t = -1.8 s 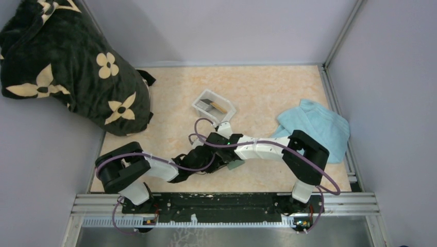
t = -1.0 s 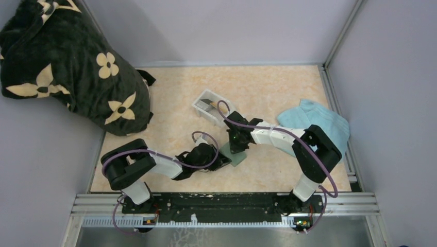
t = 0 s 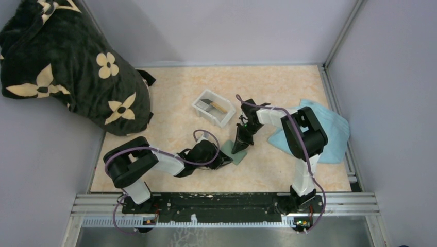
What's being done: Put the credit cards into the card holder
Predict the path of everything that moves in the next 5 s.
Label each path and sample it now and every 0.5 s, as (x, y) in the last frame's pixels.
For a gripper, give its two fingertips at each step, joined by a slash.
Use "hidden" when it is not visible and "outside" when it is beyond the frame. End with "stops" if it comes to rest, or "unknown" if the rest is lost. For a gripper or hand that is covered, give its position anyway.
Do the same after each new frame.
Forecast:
robot's left gripper: (228, 164)/(230, 162) (229, 164)/(230, 162) (229, 163)/(234, 159) (220, 161)/(228, 156) (213, 154)/(216, 153) (227, 135)/(227, 135) (235, 147)/(235, 147) (238, 155)/(238, 155) (237, 142)/(237, 142) (239, 145)/(239, 145) (238, 149)/(238, 149)

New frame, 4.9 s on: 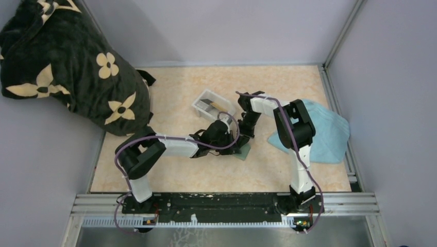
green card holder: (238, 149) (238, 145) (239, 141) (240, 141) (240, 140) (239, 141) (239, 142) (238, 142) stops
robot's left gripper: (240, 150)/(240, 150) (228, 143)/(228, 143) (223, 144)/(223, 144) (224, 156)/(224, 156) (230, 153)/(230, 153) (230, 149)/(230, 149) (228, 143)/(228, 143) (226, 140)/(226, 140) (219, 144)/(219, 144) (215, 145)/(215, 145) (221, 142)/(221, 142)
robot's right gripper: (237, 150)/(238, 150) (229, 147)/(238, 149) (229, 141)/(240, 142) (231, 133)/(241, 133) (247, 130)/(248, 130) (248, 130)/(249, 130) (248, 136)/(249, 136) (246, 147)/(247, 147) (249, 145)/(250, 145) (244, 140)/(245, 140) (239, 139)/(240, 139)

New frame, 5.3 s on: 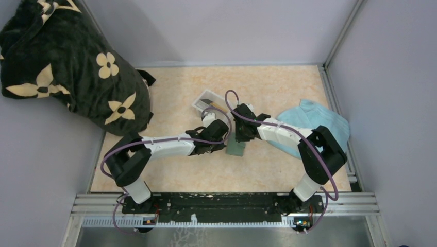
robot's right gripper: (238, 139)/(239, 139) (236, 138)/(238, 138) (235, 138)/(240, 138) (242, 140)/(252, 142) (243, 147)/(250, 151) (243, 140)/(249, 145) (242, 142)/(248, 148) (242, 141)/(248, 146) stops

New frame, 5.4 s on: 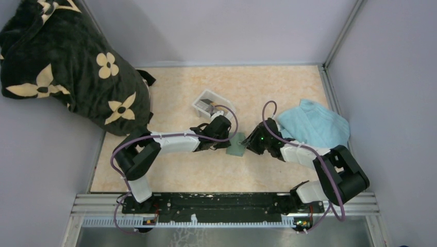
robot's right gripper: (243, 143)/(247, 146) (241, 141)/(246, 145) (241, 140)/(245, 144) (241, 139)/(247, 144) (240, 138)/(245, 142) (240, 139)/(245, 142) (240, 138)/(245, 141) (239, 137)/(244, 139) stops

